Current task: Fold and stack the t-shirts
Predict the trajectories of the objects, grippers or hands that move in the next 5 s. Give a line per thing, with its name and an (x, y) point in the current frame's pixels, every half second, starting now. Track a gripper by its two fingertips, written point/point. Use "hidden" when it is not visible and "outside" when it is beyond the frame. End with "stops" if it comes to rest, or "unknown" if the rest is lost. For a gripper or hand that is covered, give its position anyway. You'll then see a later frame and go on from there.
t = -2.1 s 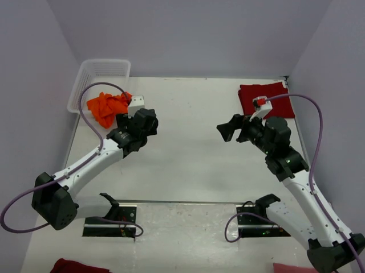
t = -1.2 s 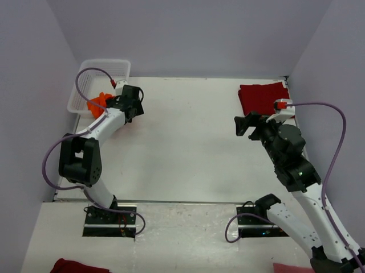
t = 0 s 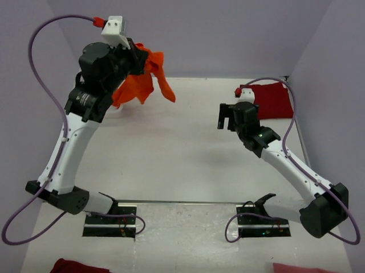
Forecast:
orange t-shirt: (141, 78) (170, 129) (177, 155) (164, 144) (157, 138) (157, 138) (161, 133) (172, 125) (191, 130) (204, 138) (202, 148)
robot's left gripper: (146, 52)/(146, 52) (161, 85)/(161, 85) (166, 115)/(166, 115) (139, 98)/(139, 98) (141, 101)/(141, 101) (142, 102)/(142, 102) (143, 105)/(143, 105) (136, 90)/(136, 90) (116, 97)/(116, 97) (114, 119)/(114, 119) (120, 133)/(120, 133)
robot's right gripper: (222, 118)/(243, 118) (229, 112)/(251, 114) (204, 133)/(221, 131) (213, 164)/(224, 165) (205, 163)/(216, 164) (197, 156)/(207, 157) (200, 156)/(200, 156) (233, 87)/(233, 87) (280, 94)/(280, 94) (303, 115)/(303, 115) (307, 120)/(307, 120)

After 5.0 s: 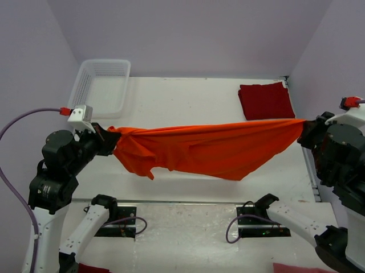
orange t-shirt: (202, 148) (199, 148) (201, 137) (203, 128) (201, 129) stops
robot's left gripper: (120, 133)/(120, 133) (136, 127)/(136, 127) (149, 113)/(149, 113) (149, 99)/(163, 98) (135, 112)/(150, 108) (136, 138)/(142, 135) (130, 145)/(138, 142) (128, 146)/(135, 143) (129, 143)/(134, 140) (131, 144)/(136, 142) (131, 146)/(131, 146)
robot's right gripper: (308, 120)/(308, 120) (268, 105)/(268, 105) (264, 98)/(264, 98) (264, 91)/(266, 91) (234, 107)/(252, 110) (219, 136)/(235, 137) (222, 133)/(238, 134) (222, 133)/(239, 135) stops

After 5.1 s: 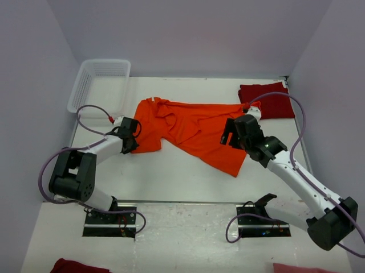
orange t-shirt: (200, 130) (197, 132) (197, 132) (197, 132) (195, 134) (194, 135) (194, 135) (193, 135) (192, 136) (192, 136) (188, 135)
robot's left gripper: (130, 148)/(130, 148) (122, 145)/(122, 145) (123, 147)/(123, 147) (123, 146)/(123, 146) (118, 146)/(118, 146) (117, 146)/(117, 146) (117, 145)/(117, 145) (117, 147)/(117, 147) (114, 147)/(114, 147) stops
robot's right gripper: (223, 136)/(240, 140) (225, 159)/(240, 165) (227, 170)/(240, 177) (228, 173)/(238, 180) (228, 173)/(238, 180) (224, 176)/(232, 181) (226, 177)/(231, 180) (227, 178)/(231, 182) (227, 177)/(232, 182) (226, 178)/(230, 182) (229, 177)/(229, 177)

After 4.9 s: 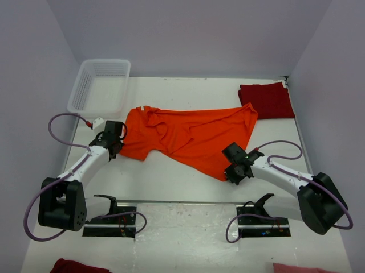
orange t-shirt: (192, 136) (180, 131) (188, 132) (222, 152) (227, 158) (227, 158) (227, 158) (227, 158) (225, 156) (220, 159) (220, 160)
robot's left gripper: (113, 147)/(113, 147) (109, 138)/(109, 138) (100, 123)/(100, 123) (138, 114)/(138, 114) (180, 167)/(186, 169) (186, 170)/(194, 172) (190, 170)/(196, 171) (193, 172)/(193, 172) (184, 154)/(184, 154) (178, 177)/(178, 177) (181, 179)/(181, 179)
robot's right gripper: (227, 179)/(227, 179) (229, 139)/(229, 139) (253, 120)/(253, 120) (259, 108)/(259, 108) (247, 119)/(247, 119) (247, 120)/(247, 120) (247, 120)/(247, 120) (246, 122)/(246, 122) stops

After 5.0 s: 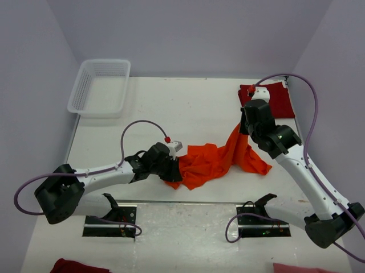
orange t-shirt: (220, 160) (220, 160) (220, 160) (221, 146) (216, 129) (207, 124) (179, 147) (174, 164) (184, 155) (194, 145) (198, 141)
robot's left gripper: (180, 179)/(182, 179) (182, 177)/(182, 177) (184, 176)/(184, 176) (182, 160)/(182, 160) (140, 102)/(140, 102) (98, 89)/(98, 89) (42, 82)/(42, 82) (115, 64)/(115, 64) (161, 96)/(161, 96) (164, 86)/(164, 86) (158, 91)/(158, 91)
robot's right gripper: (244, 122)/(244, 122) (244, 122)/(244, 122) (243, 122)/(243, 122) (246, 120)/(246, 120) (280, 87)/(280, 87) (311, 83)/(311, 83) (311, 103)/(311, 103) (275, 108)/(275, 108) (244, 114)/(244, 114) (250, 98)/(250, 98) (256, 90)/(256, 90)

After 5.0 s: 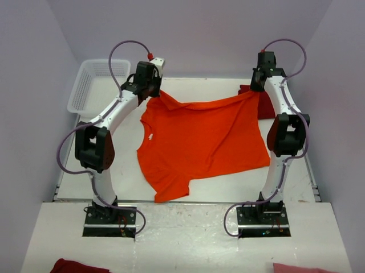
orange t-shirt: (198, 140) (201, 143) (202, 147) (203, 150) (204, 151) (204, 151) (204, 151) (204, 151) (202, 150) (195, 147) (188, 146)
robot's left gripper: (158, 91)/(158, 91) (171, 108)/(171, 108) (158, 117)/(158, 117) (160, 131)/(160, 131) (160, 132)/(160, 132) (159, 134)/(159, 134) (154, 128)/(158, 129) (151, 129)/(151, 129) (148, 128)/(148, 128) (139, 123)/(139, 123) (131, 123)/(131, 123)
robot's right gripper: (256, 90)/(256, 90) (256, 93)/(256, 93) (256, 99)/(256, 99) (259, 109)/(259, 109) (259, 116)/(259, 116) (259, 117)/(259, 117) (255, 115)/(263, 116) (252, 104)/(252, 104) (250, 104)/(250, 104) (248, 103)/(248, 103) (247, 113)/(250, 113)

